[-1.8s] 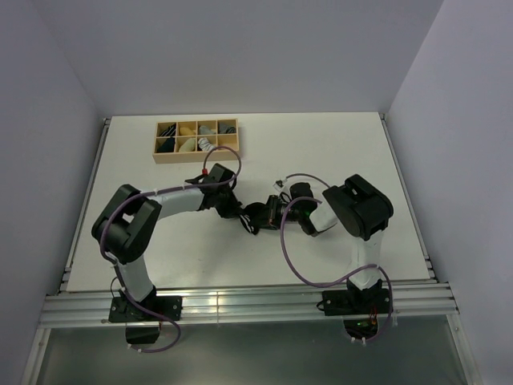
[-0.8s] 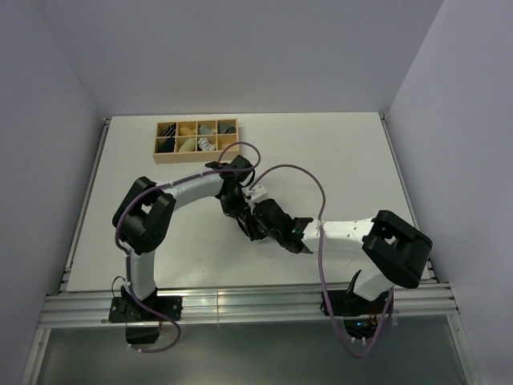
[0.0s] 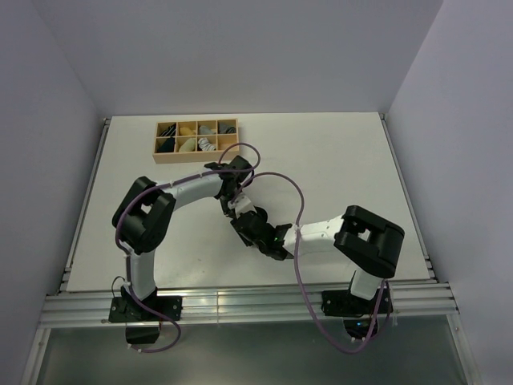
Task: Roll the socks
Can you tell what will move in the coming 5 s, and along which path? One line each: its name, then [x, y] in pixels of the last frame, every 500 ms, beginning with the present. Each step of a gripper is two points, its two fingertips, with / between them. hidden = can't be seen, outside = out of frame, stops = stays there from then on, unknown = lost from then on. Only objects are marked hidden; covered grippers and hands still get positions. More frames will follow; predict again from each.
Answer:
black sock with white stripes: [252, 218] [247, 222] [242, 223] [240, 223] [240, 223] [241, 222] [242, 221] [241, 221] [239, 222] stops
robot's left gripper: [241, 220]/[241, 220] [232, 223]/[243, 219] [213, 223]/[229, 212] [220, 229]/[234, 219] [231, 221]/[231, 221] [232, 218]/[232, 218] [232, 219]/[232, 219] [233, 219]/[233, 219] [220, 223]/[235, 216] [218, 222]/[234, 211] [222, 227]/[234, 218]
robot's right gripper: [244, 230]/[253, 223] [245, 230]/[245, 230] [238, 231]/[238, 231] [235, 231]/[235, 231] [236, 229]/[238, 229] [235, 228]/[245, 223] [230, 233]/[240, 225] [237, 230]/[244, 225] [240, 227]/[240, 227] stops

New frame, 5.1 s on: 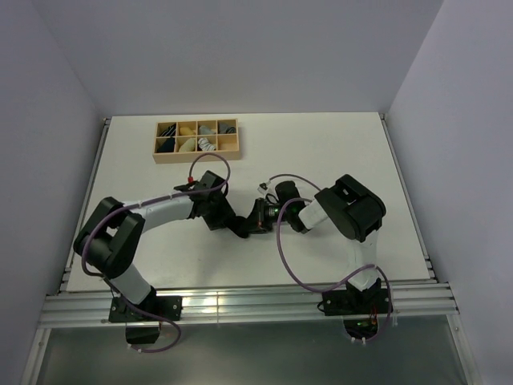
black sock with white stripes: [238, 225] [240, 225] [236, 225] hidden [236, 222] [238, 222] [242, 223] [244, 224] [246, 223] [247, 221] [247, 219]
robot's left gripper: [225, 226]/[235, 219] [233, 220]/[233, 220] [233, 220]/[233, 220] [233, 220]/[234, 220] [225, 223]/[241, 217] [211, 220]/[229, 209] [223, 225]/[238, 215] [231, 225]/[243, 217] [240, 220]/[244, 218] stops
robot's right gripper: [239, 231]/[239, 231] [243, 222]/[251, 222] [230, 232]/[241, 224] [234, 232]/[242, 225] [238, 227]/[238, 227] [238, 225]/[238, 225] [244, 224]/[244, 224] [246, 225]/[246, 225] [249, 222]/[253, 224] [247, 227]/[258, 222] [237, 233]/[248, 225]

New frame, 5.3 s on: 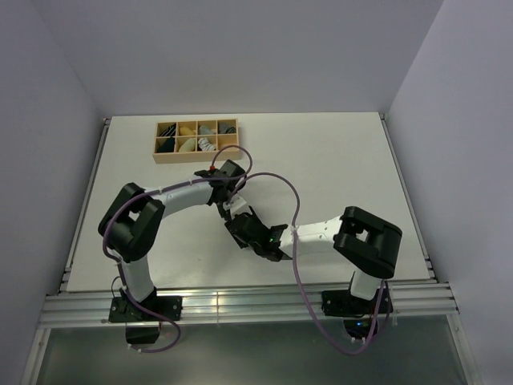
black sock with white stripes: [248, 217] [244, 218] [241, 218] [237, 219] hidden hidden hidden [223, 134] [224, 141] [224, 148] [223, 149]
robot's left gripper: [239, 220]/[243, 219] [239, 220]/[243, 218] [227, 228]/[243, 219] [233, 228]/[244, 220] [241, 226]/[244, 225] [233, 175]/[236, 174] [221, 129]/[224, 130] [222, 135]/[224, 136] [224, 144]/[226, 145] [225, 145]/[227, 146] [220, 152]/[222, 154]
robot's right gripper: [239, 232]/[250, 224] [245, 228]/[246, 228] [242, 229]/[243, 229] [238, 230]/[240, 229] [244, 234]/[252, 230] [253, 217]/[275, 208] [291, 182]/[320, 181] [298, 182]/[328, 182] [297, 181]/[327, 181] stops

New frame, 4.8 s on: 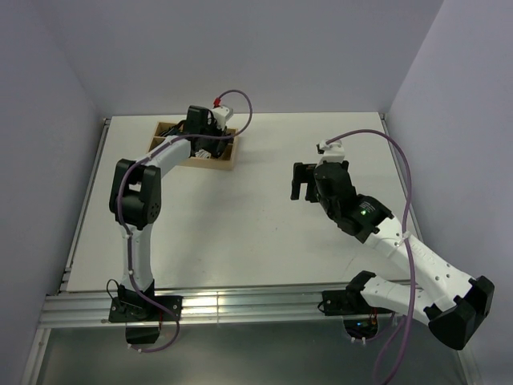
robot's left gripper: [222, 148]/[224, 148] [221, 154]/[223, 155] [221, 156]/[223, 157] [220, 155]/[222, 156] [217, 152]/[224, 157] [216, 150]/[224, 155] [218, 140]/[224, 143] [224, 151]/[226, 152] [225, 153]/[228, 154] [209, 123]/[223, 125] [114, 124]/[145, 113]
robot's right gripper: [294, 182]/[324, 180] [295, 182]/[325, 181] [294, 184]/[324, 182] [294, 184]/[323, 182] [295, 183]/[324, 182] [295, 183]/[324, 182] [295, 184]/[324, 182] [295, 184]/[323, 183] [293, 184]/[322, 183] [310, 172]/[341, 172] [379, 166]/[414, 175]

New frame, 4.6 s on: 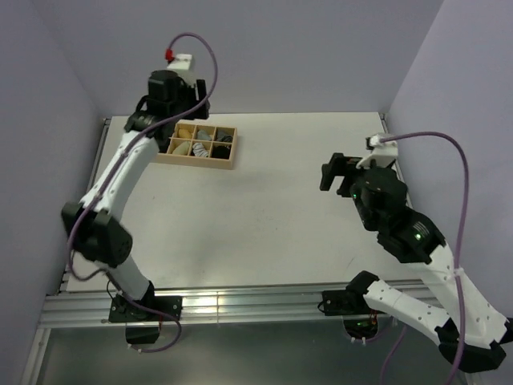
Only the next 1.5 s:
robot's left gripper: [190, 104]/[209, 105] [91, 149]/[124, 132] [66, 208]/[94, 183] [69, 211]/[95, 187]
robot's right gripper: [325, 165]/[358, 167] [388, 172]/[422, 181] [387, 178]/[421, 188] [379, 179]/[412, 188]

